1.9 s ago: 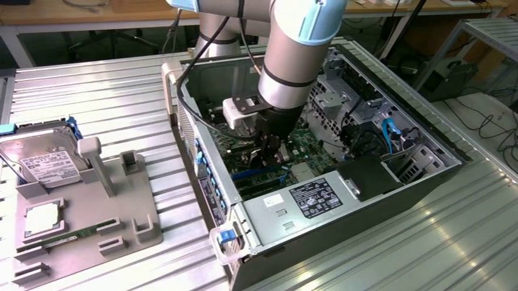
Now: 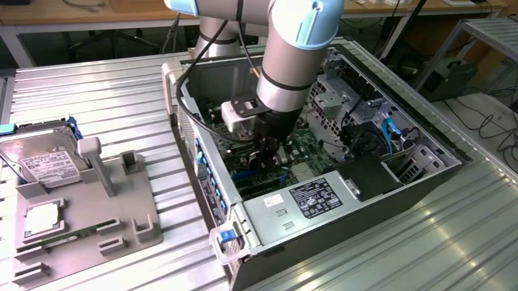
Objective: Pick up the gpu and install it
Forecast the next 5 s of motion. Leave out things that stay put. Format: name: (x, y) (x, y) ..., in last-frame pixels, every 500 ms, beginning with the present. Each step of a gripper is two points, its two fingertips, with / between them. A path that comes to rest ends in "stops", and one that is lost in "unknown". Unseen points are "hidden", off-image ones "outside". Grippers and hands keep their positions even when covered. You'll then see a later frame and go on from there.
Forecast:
gripper: (258, 161)/(261, 168) (258, 161)/(261, 168) (257, 163)/(261, 170) (257, 163)/(261, 170) (257, 164)/(260, 171) (256, 166)/(260, 173) (256, 164)/(261, 174) (257, 158)/(263, 168) (260, 150)/(265, 161) (261, 145)/(267, 155) (263, 148)/(265, 152)

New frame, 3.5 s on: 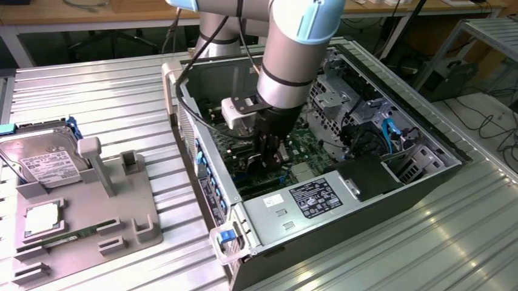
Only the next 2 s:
gripper: (257, 158)/(263, 168) (260, 150)/(265, 161) (261, 145)/(267, 155) (263, 148)/(265, 152) (264, 150)/(264, 150)

